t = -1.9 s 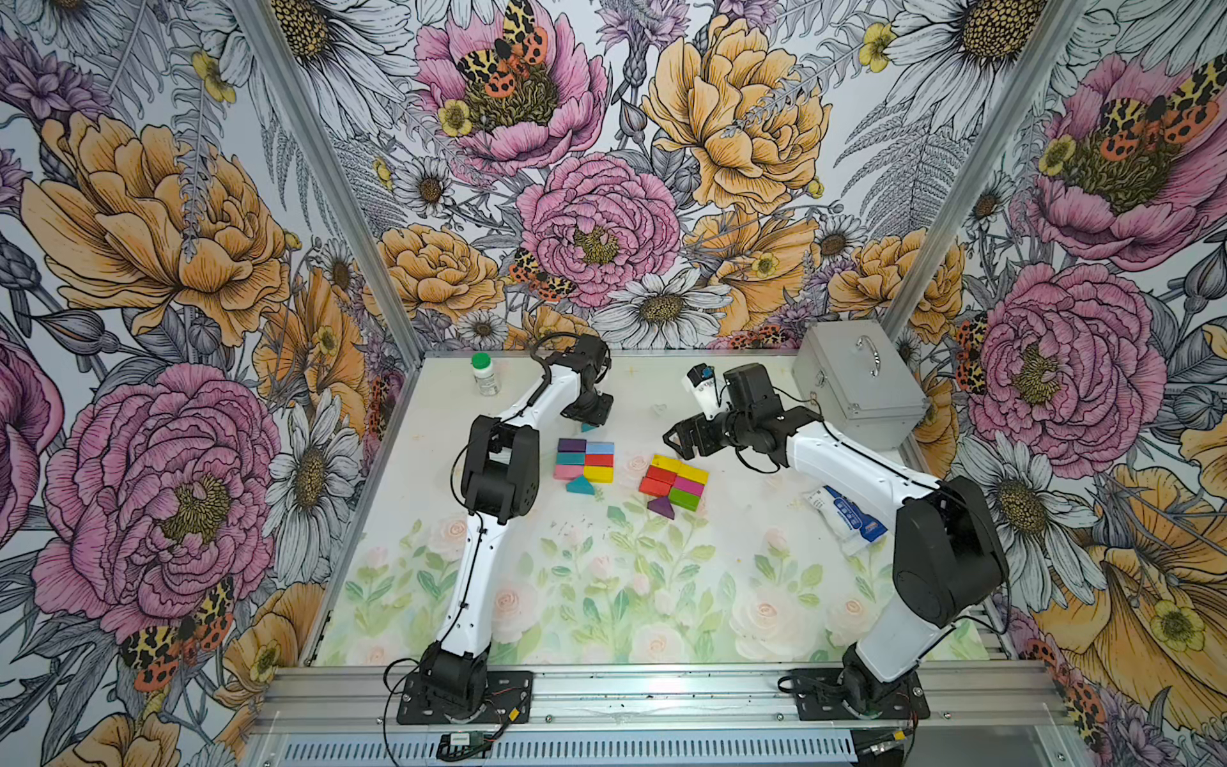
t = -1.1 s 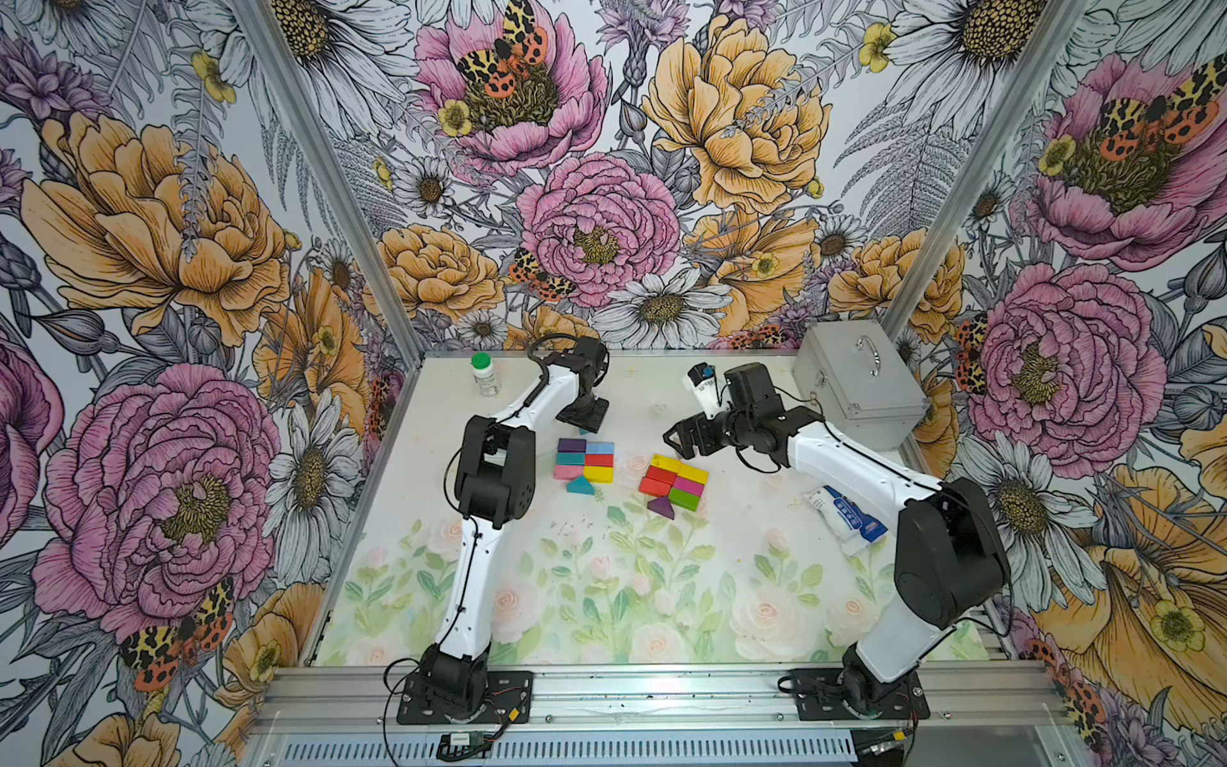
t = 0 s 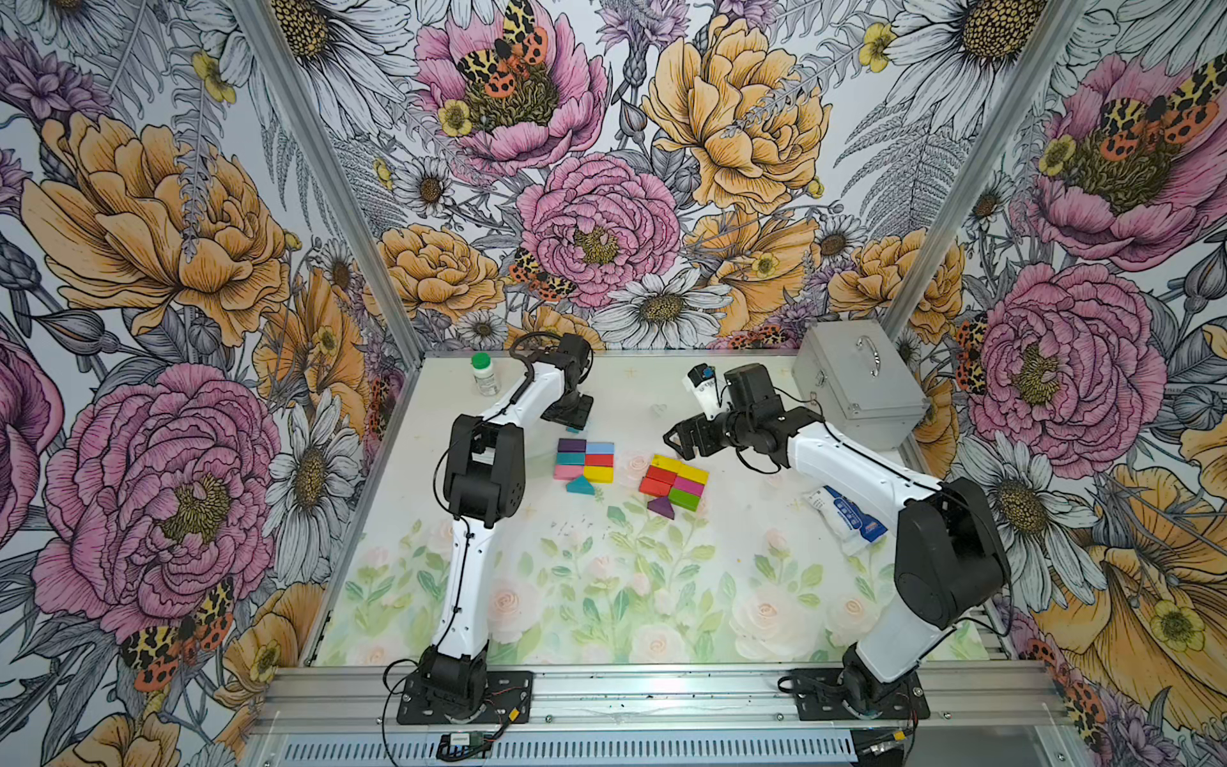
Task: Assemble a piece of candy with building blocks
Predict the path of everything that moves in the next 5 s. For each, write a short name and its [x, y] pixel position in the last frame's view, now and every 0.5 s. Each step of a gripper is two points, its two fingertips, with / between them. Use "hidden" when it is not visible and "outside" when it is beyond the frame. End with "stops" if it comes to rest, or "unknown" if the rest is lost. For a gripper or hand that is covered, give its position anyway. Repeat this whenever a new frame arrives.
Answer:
teal trapezoid block: [575, 422] [575, 422] [575, 422] [576, 420] [582, 406] [587, 404] [597, 407] [607, 413] [613, 415] stops
left gripper: [562, 424]/[583, 430] [566, 412]/[587, 416] [567, 420]/[586, 424] [569, 418]/[585, 419] [576, 403]/[587, 400] [581, 403]/[592, 395] [591, 407]/[602, 398] [601, 413]/[613, 403] [608, 415]/[619, 405] stops
right gripper: [663, 439]/[684, 458] [663, 439]/[684, 458] [663, 439]/[684, 458] [663, 439]/[684, 458] [655, 435]/[676, 454] [620, 420]/[645, 437] [605, 413]/[632, 427] [605, 417]/[633, 430] [609, 419]/[636, 432] [611, 421]/[638, 433] [617, 437]/[646, 449]

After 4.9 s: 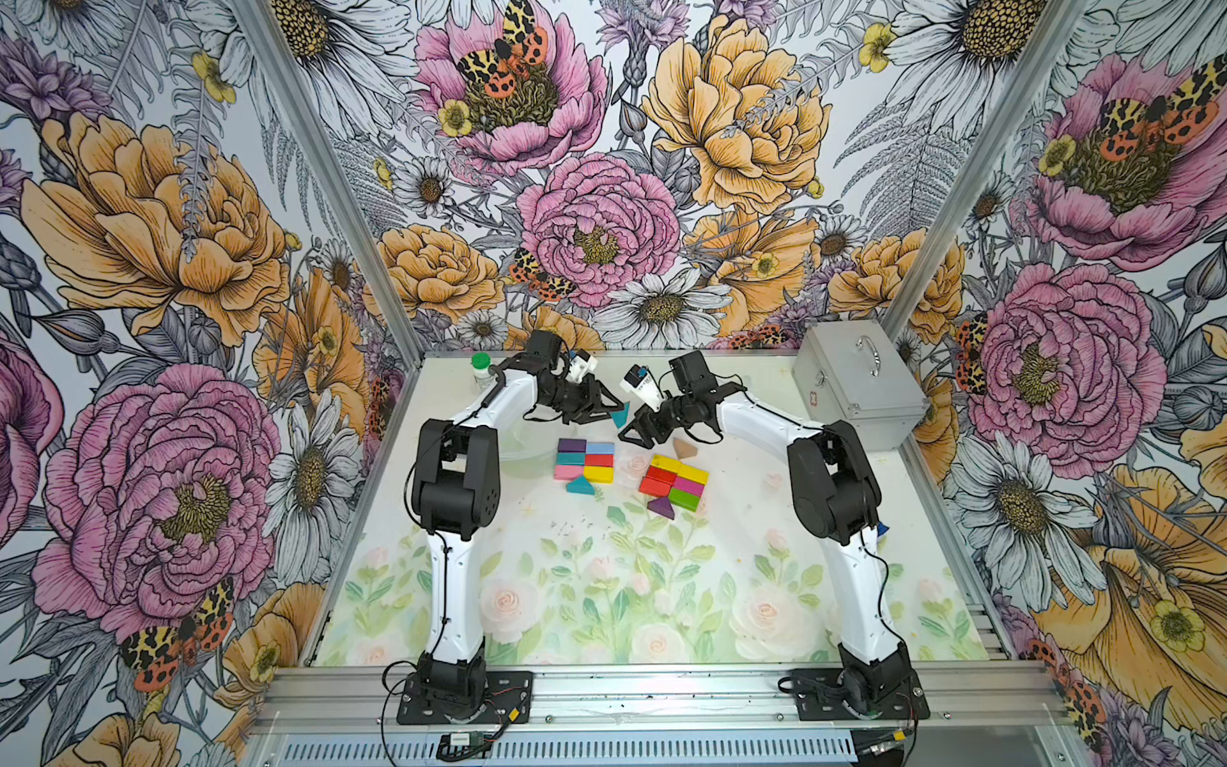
left gripper: [615, 416]/[625, 407] [615, 416]/[625, 407] [618, 416]/[627, 407] [620, 416]/[629, 407] [621, 416]/[631, 407] [621, 416]/[631, 407] [621, 416]/[631, 407] [615, 417]/[627, 406] [594, 413]/[606, 403] [574, 409]/[585, 399] [563, 423]/[574, 413]
right gripper: [617, 437]/[646, 449] [619, 436]/[647, 447] [619, 433]/[648, 446] [618, 429]/[648, 440] [620, 425]/[645, 436] [621, 423]/[637, 428] [621, 422]/[633, 424] [622, 421]/[634, 423] [628, 414]/[638, 418] [633, 408]/[643, 413] [631, 421]/[641, 426]

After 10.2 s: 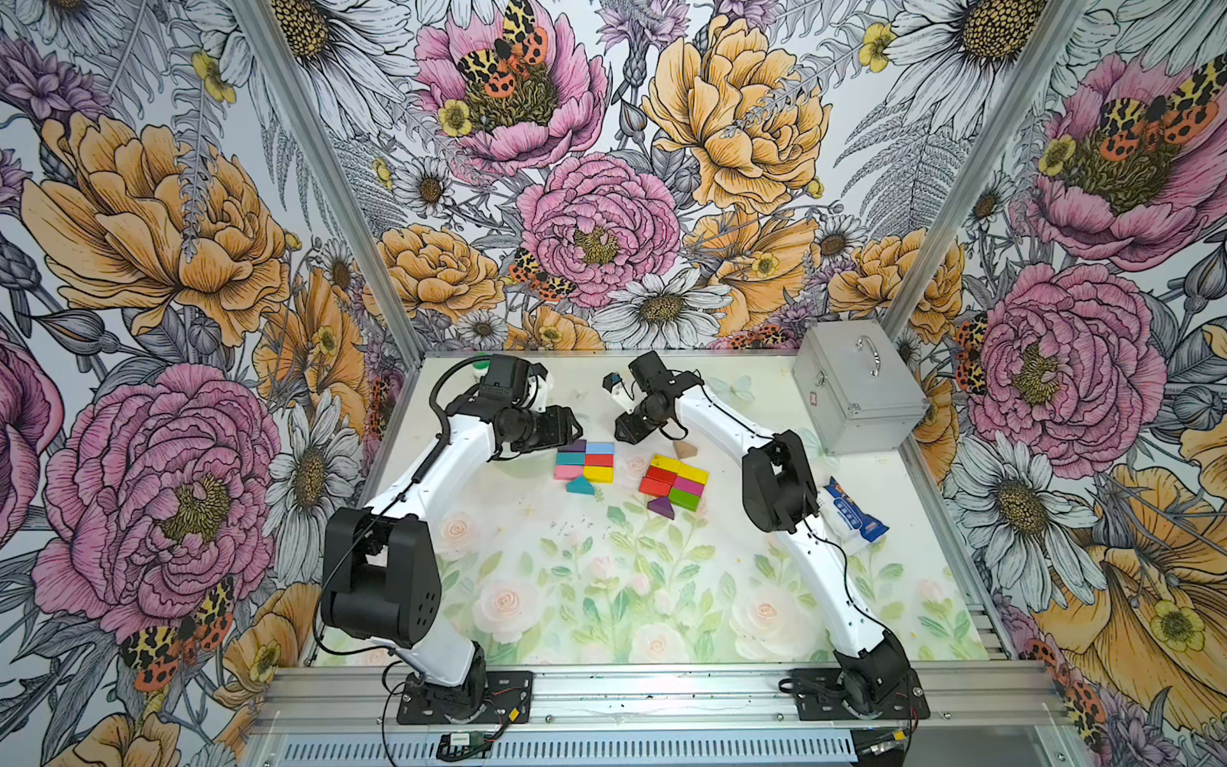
teal trapezoid block: hidden hidden [623, 430] [623, 430] hidden hidden hidden hidden [621, 430] [612, 428] [596, 426]
left gripper: [575, 439]/[583, 428] [579, 435]/[587, 423] [597, 428]/[610, 420] [619, 431]/[641, 438] [614, 436]/[635, 445] [615, 434]/[636, 443] [615, 433]/[637, 443] [615, 432]/[635, 439] [615, 428]/[631, 436] [607, 426]/[623, 433] [592, 423]/[609, 429]
right gripper: [615, 435]/[627, 441] [616, 429]/[632, 437] [639, 432]/[657, 443] [671, 461]/[693, 477] [667, 461]/[693, 482] [660, 460]/[687, 483] stops

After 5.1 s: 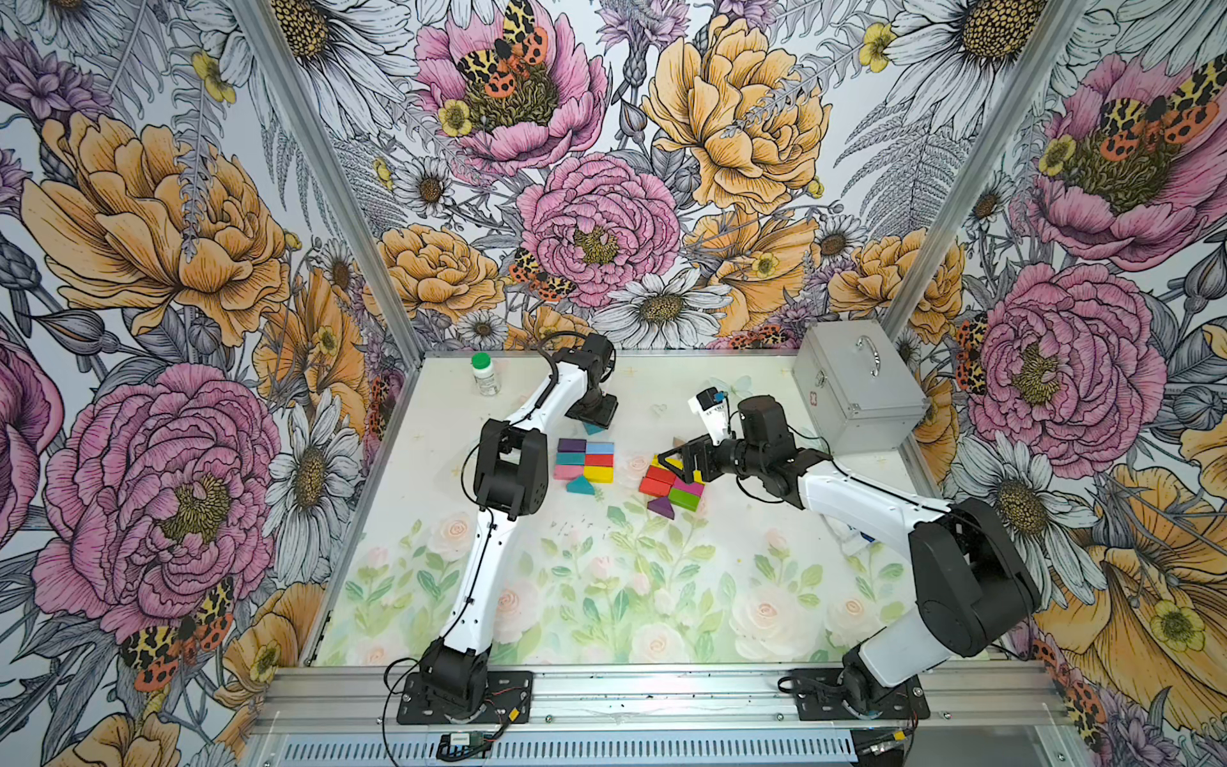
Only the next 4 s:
left gripper: [589, 422]/[606, 428] [583, 424]/[600, 428] [581, 426]/[602, 430] [578, 425]/[605, 428] [559, 415]/[583, 414] [521, 438]/[541, 432] [505, 479]/[524, 472] [494, 486]/[517, 478] [498, 489]/[521, 481]
right gripper: [656, 458]/[686, 483] [656, 458]/[686, 483] [656, 456]/[687, 481] [659, 454]/[690, 481] [697, 451]/[719, 482] [768, 452]/[769, 486] [787, 456]/[786, 488] [797, 449]/[792, 480] [800, 443]/[792, 476]

